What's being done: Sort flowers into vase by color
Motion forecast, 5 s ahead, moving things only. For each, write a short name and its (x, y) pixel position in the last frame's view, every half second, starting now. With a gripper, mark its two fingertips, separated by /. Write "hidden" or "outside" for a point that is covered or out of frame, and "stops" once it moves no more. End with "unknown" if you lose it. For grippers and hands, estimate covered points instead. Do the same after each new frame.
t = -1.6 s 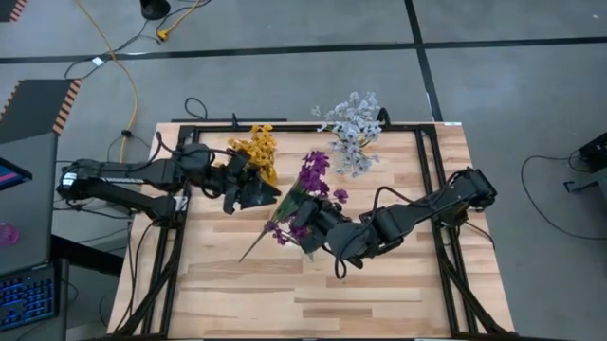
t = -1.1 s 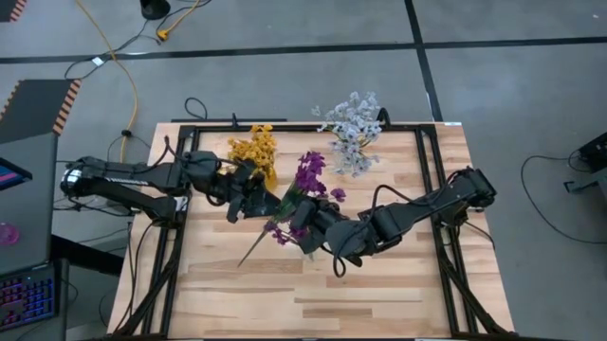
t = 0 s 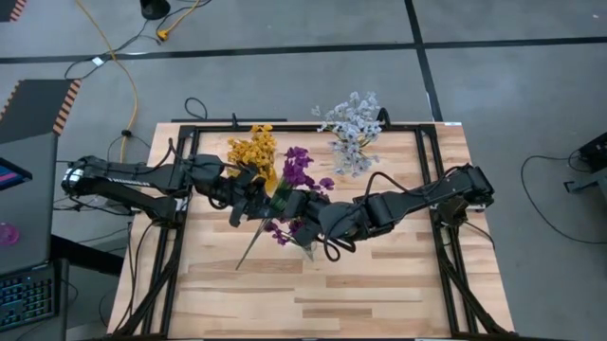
purple flower bunch: (288, 188) (288, 186) (288, 185) (284, 180) (273, 168) (229, 158) (194, 204) (218, 249) (258, 258) (292, 263) (307, 251)
robot's left gripper: (283, 211)/(281, 214) (283, 212)/(283, 212) (283, 211)/(282, 212) (283, 205)/(283, 206) (280, 198)/(280, 199) (248, 181)/(247, 183) (233, 218)/(232, 220) (252, 253)/(252, 255) (297, 263)/(297, 265) (313, 256)/(313, 258) (319, 250)/(319, 252)
robot's right gripper: (280, 189)/(279, 188) (280, 189)/(278, 188) (278, 190)/(274, 188) (283, 199)/(282, 192) (292, 189)/(293, 182) (337, 166)/(344, 153) (370, 178)/(376, 166) (367, 185)/(375, 176) (365, 189)/(372, 181) stops

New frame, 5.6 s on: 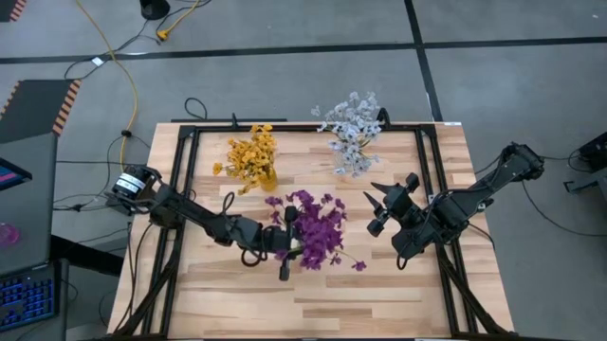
purple flower bunch: (318, 240) (318, 247) (303, 241) (299, 237) (301, 234) (302, 230) stops
robot's left gripper: (321, 244)/(321, 247) (321, 244)/(320, 254) (314, 237)/(314, 247) (305, 237)/(304, 247) (304, 228)/(304, 246) (281, 213)/(281, 234) (239, 180)/(239, 201) (208, 153)/(213, 169) (222, 172)/(222, 173) (223, 176)/(223, 176) (230, 185)/(230, 185)
robot's right gripper: (364, 192)/(371, 183) (364, 192)/(371, 183) (364, 192)/(371, 183) (364, 192)/(371, 183) (364, 192)/(371, 184) (370, 189)/(377, 180) (393, 177)/(397, 168) (406, 168)/(408, 158) (402, 170)/(403, 168) (393, 185)/(393, 184) (384, 195)/(384, 193)

